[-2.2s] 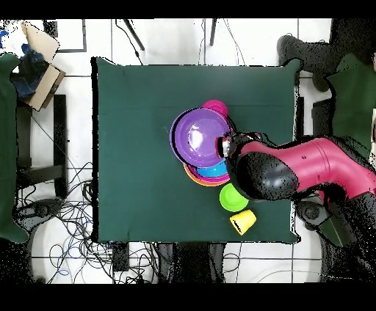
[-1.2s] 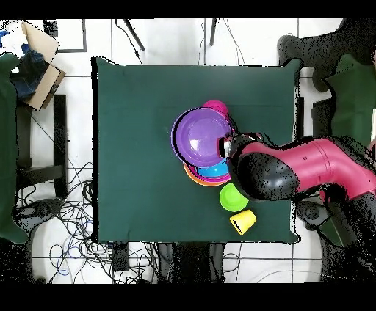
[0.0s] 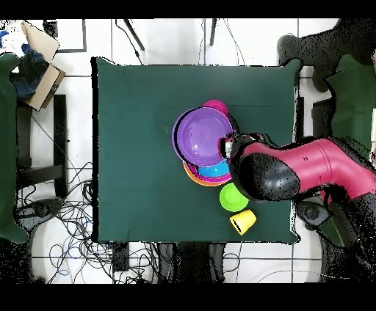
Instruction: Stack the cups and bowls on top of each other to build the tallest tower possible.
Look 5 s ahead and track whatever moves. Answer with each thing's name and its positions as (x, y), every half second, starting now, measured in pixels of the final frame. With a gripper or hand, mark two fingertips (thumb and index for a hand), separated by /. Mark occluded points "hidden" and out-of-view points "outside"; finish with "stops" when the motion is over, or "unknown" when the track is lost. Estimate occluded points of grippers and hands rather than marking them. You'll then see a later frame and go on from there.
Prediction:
purple bowl: (203, 137) (206, 138) (219, 157) (219, 171) (210, 168) (206, 167) (206, 167) (203, 166) (189, 148) stops
blue bowl: (213, 158) (213, 158) hidden hidden hidden hidden hidden hidden (199, 157) (196, 153) (196, 153)
human hand: outside outside outside outside outside outside outside outside (350, 45)/(341, 45) (365, 50)/(361, 54) outside
gripper: (232, 133)/(232, 133) (236, 135)/(236, 135) (249, 151)/(249, 151) (246, 160)/(246, 160) (233, 154)/(233, 154) (230, 153)/(230, 153) (230, 154)/(230, 154) (225, 151)/(225, 151) (213, 136)/(213, 136) stops

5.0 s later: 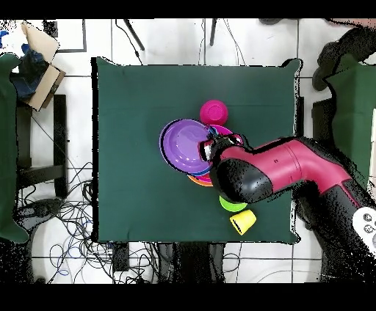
purple bowl: (187, 146) (202, 144) (218, 146) (212, 147) (208, 150) (208, 157) (217, 162) (235, 162) (272, 159) (282, 161) (282, 166)
blue bowl: (196, 153) hidden (196, 147) (195, 146) (195, 146) (194, 150) (197, 155) (202, 158) (209, 161) (215, 162) (216, 162)
gripper: (212, 134)/(212, 134) (236, 135)/(236, 135) (247, 139)/(247, 139) (239, 137)/(239, 137) (236, 137)/(236, 137) (229, 138)/(242, 135) (229, 138)/(242, 135) (231, 137)/(244, 135) (231, 137)/(245, 134) (230, 136)/(244, 134) (228, 136)/(242, 133)

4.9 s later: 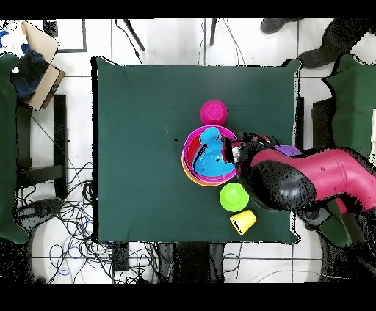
purple bowl: (283, 167) (276, 161) stops
human hand: outside outside (359, 38)/(352, 41) (368, 38)/(363, 43) (371, 40)/(367, 48) (370, 46)/(367, 55) (372, 83)/(368, 88) outside outside outside outside
gripper: (229, 136)/(242, 133) (220, 135)/(234, 132) (191, 128)/(204, 123) (168, 115)/(182, 109) (171, 111)/(185, 106) (171, 95)/(185, 91) (168, 72)/(182, 69) (178, 56)/(193, 54) (190, 52)/(205, 51) (206, 56)/(220, 55) (219, 70)/(233, 69)

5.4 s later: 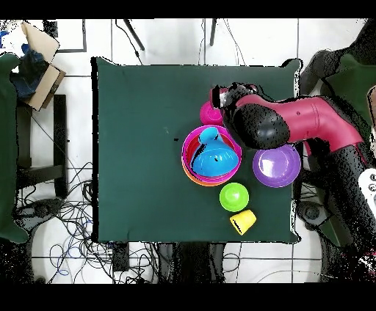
gripper: (219, 84)/(233, 82) (219, 85)/(232, 83) (215, 87)/(229, 85) (207, 98)/(220, 95) (210, 107)/(222, 104) (209, 113)/(220, 109) (209, 126)/(221, 122) (207, 130)/(219, 125) (203, 130)/(215, 126) (201, 126)/(212, 121) (205, 121)/(206, 120)

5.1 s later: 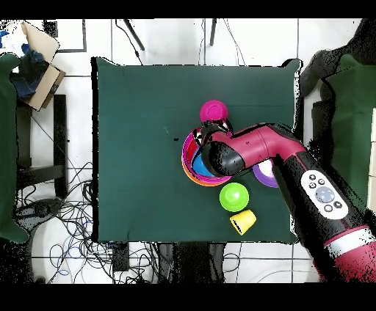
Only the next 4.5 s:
gripper: (205, 121)/(206, 120) (204, 119)/(209, 117) (202, 119)/(213, 115) (204, 119)/(216, 116) (217, 109)/(230, 107) (216, 73)/(230, 70) (187, 70)/(201, 66) (194, 116)/(207, 112) (205, 119)/(218, 116) (208, 123)/(220, 121)

